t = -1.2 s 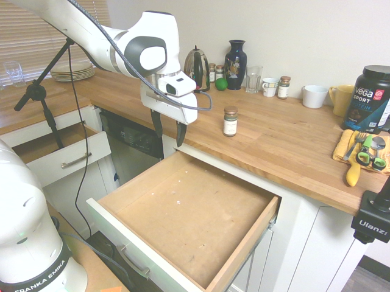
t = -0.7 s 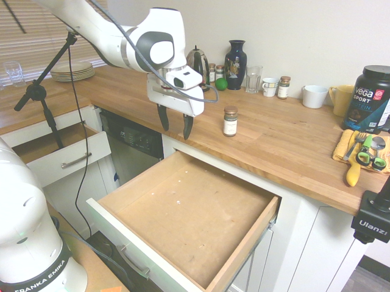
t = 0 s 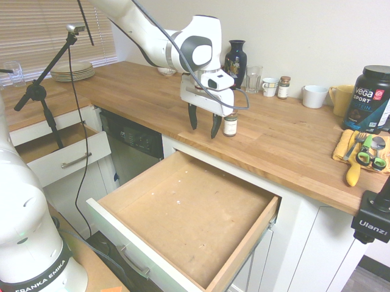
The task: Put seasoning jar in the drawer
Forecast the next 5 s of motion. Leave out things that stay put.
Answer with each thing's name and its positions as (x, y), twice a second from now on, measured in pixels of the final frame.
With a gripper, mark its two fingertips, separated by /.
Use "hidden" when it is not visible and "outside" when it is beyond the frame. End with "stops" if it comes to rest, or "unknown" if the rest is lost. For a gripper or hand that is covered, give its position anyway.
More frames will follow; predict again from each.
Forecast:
gripper: (214, 136)/(198, 128) (229, 133)/(212, 125) (232, 133)/(218, 127) (227, 132)/(221, 129) (224, 130)/(223, 130) (223, 128)/(223, 128) (225, 131)/(219, 129) (229, 133)/(216, 128) (234, 130)/(217, 123) (239, 126)/(222, 119) (240, 129)/(223, 123)

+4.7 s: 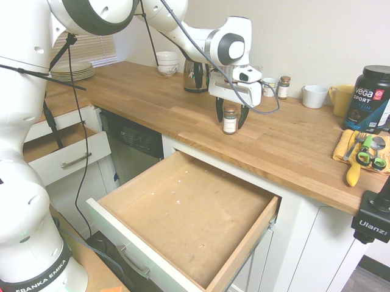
seasoning jar with white label: (230, 120) (230, 120) (228, 119) (226, 118) (221, 113) (204, 127) (191, 146) (196, 168) (193, 186) (186, 197) (184, 201)
gripper: (240, 127)/(223, 120) (240, 130)/(223, 124) (236, 130)/(225, 126) (231, 128)/(223, 125) (226, 122)/(218, 120) (210, 135)/(201, 132) (197, 155)/(189, 151) (202, 175)/(194, 171) (198, 193)/(190, 189) (192, 205)/(184, 200) (189, 209)/(180, 205)

